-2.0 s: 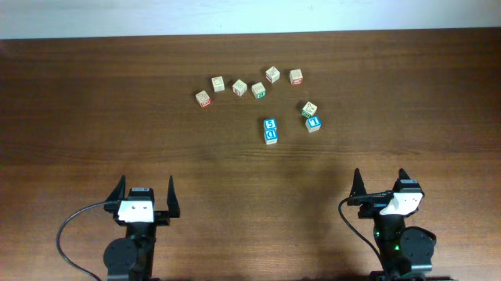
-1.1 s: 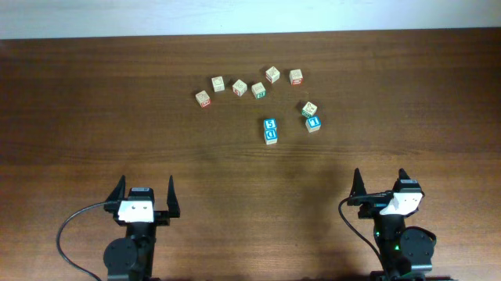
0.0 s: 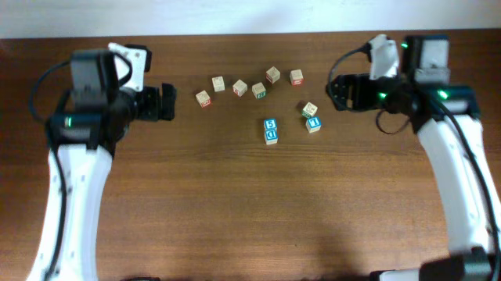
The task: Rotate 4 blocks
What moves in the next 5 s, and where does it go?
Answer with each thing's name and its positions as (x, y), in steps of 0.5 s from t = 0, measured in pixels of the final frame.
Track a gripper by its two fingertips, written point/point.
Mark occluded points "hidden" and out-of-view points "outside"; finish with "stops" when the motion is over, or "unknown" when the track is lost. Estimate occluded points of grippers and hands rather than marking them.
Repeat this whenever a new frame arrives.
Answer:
blue L block: (313, 124) (313, 124) (316, 145) (308, 159) (305, 165) stops
blue D block: (271, 137) (271, 137) (271, 137) (271, 137) (276, 147) (285, 165) (289, 169) (290, 169) (293, 172) stops
blue 5 block: (269, 126) (269, 126) (269, 126) hidden hidden (268, 126) (266, 132) (264, 147) (271, 164) (272, 164) (280, 165)
cream block with green letters: (309, 110) hidden (309, 110) hidden hidden hidden hidden hidden hidden (300, 118) (272, 154)
robot's left gripper: (128, 88)/(172, 92) (156, 98)/(192, 99) stops
robot's right gripper: (324, 91)/(359, 87) (300, 124)/(322, 121) (316, 142)/(322, 141) (286, 136)/(307, 135) (264, 134)/(274, 133) (281, 162)/(292, 161) (256, 120)/(275, 121) (264, 150)/(272, 151) (279, 118)/(297, 118) (292, 112)/(300, 114) (257, 164)/(266, 162)

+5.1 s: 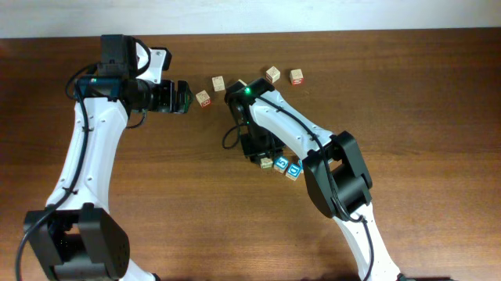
blue L block: (305, 165) hidden hidden hidden (305, 164) (297, 164) (288, 164) stops
blue D block: (293, 172) (292, 172) (292, 173) (284, 164) (280, 161) stops
blue 5 block: (281, 165) (282, 165) (283, 165) (273, 161) (268, 160) stops
cream block with green letters: (266, 162) (266, 161) (265, 160) (261, 159) (257, 159) stops
robot's left gripper: (153, 96)/(189, 98) (153, 96)/(189, 97) (152, 95)/(189, 97) (152, 95)/(189, 97) (152, 95)/(189, 97) (152, 95)/(189, 97) (152, 96)/(189, 97) (159, 100)/(193, 101) (232, 151)/(232, 151) (246, 157)/(246, 157) (247, 158)/(247, 158)
robot's right gripper: (261, 164)/(274, 160) (305, 164)/(320, 163) (301, 181)/(301, 181) (289, 158)/(289, 158) (321, 169)/(321, 169) (305, 161)/(306, 161) (297, 150)/(297, 150) (294, 165)/(294, 165) (302, 160)/(303, 160) (300, 166)/(300, 166) (296, 166)/(297, 166)

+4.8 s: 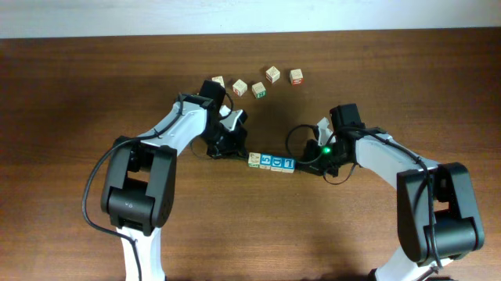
blue L block: (288, 165) (288, 164) (274, 156) (260, 148) (257, 145) stops
robot's left gripper: (247, 158)/(247, 158) (247, 156)/(247, 156) (241, 156)/(241, 156) (241, 158)/(241, 158) (222, 137)/(222, 137) (207, 116)/(207, 116) (119, 70)/(171, 71) (119, 71)/(171, 72) (118, 71)/(171, 72) (109, 84)/(162, 84) (112, 161)/(160, 161)
robot's right gripper: (297, 166)/(297, 166) (295, 164)/(295, 164) (287, 157)/(287, 157) (263, 146)/(263, 146) (260, 144)/(260, 144) (263, 135)/(263, 135) (371, 177)/(423, 175) (363, 158)/(411, 149) (344, 175)/(384, 166) stops

